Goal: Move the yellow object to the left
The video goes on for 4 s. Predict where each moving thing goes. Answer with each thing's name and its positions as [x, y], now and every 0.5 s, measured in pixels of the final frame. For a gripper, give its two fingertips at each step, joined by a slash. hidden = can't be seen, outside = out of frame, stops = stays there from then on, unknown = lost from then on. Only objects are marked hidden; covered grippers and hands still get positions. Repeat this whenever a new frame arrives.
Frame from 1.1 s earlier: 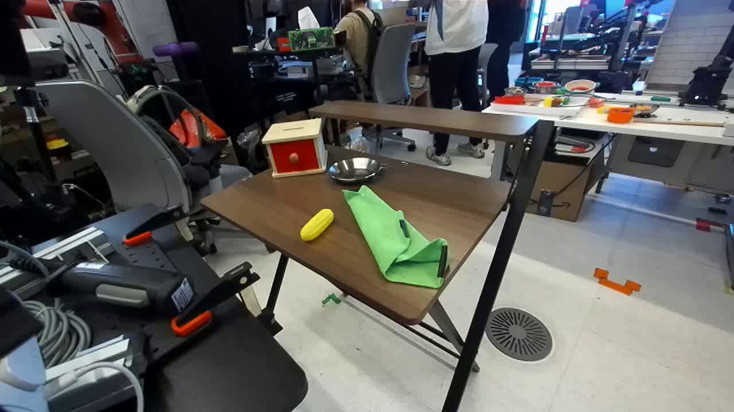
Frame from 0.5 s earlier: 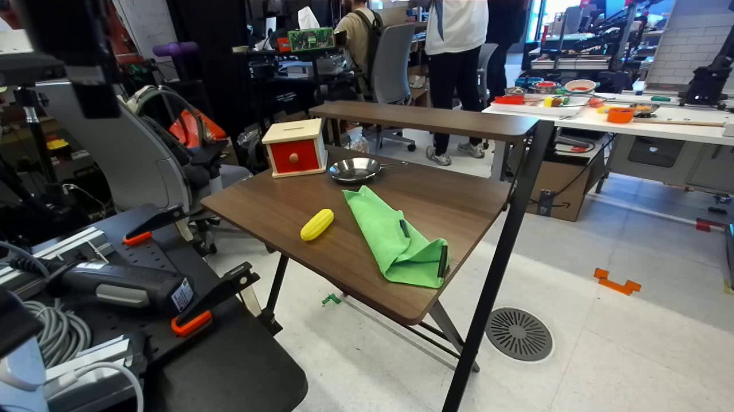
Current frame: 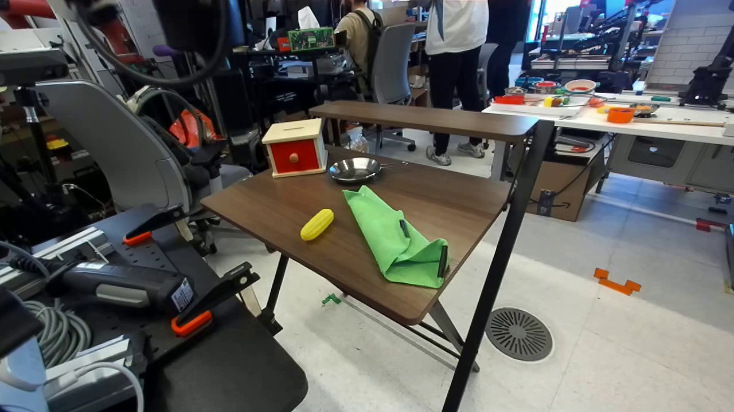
yellow toy corn: [317, 224] [317, 224] [317, 224] [317, 224] [318, 223] [317, 208] [304, 178] [278, 164] [267, 177]
robot gripper: [229, 160]/[249, 172] [264, 181]/[288, 200] [285, 197]/[312, 219] [295, 209]/[321, 230] [309, 219]/[324, 231] [313, 202]/[324, 214] [297, 173]/[309, 184] [269, 161]/[283, 169] [259, 176]/[274, 183]

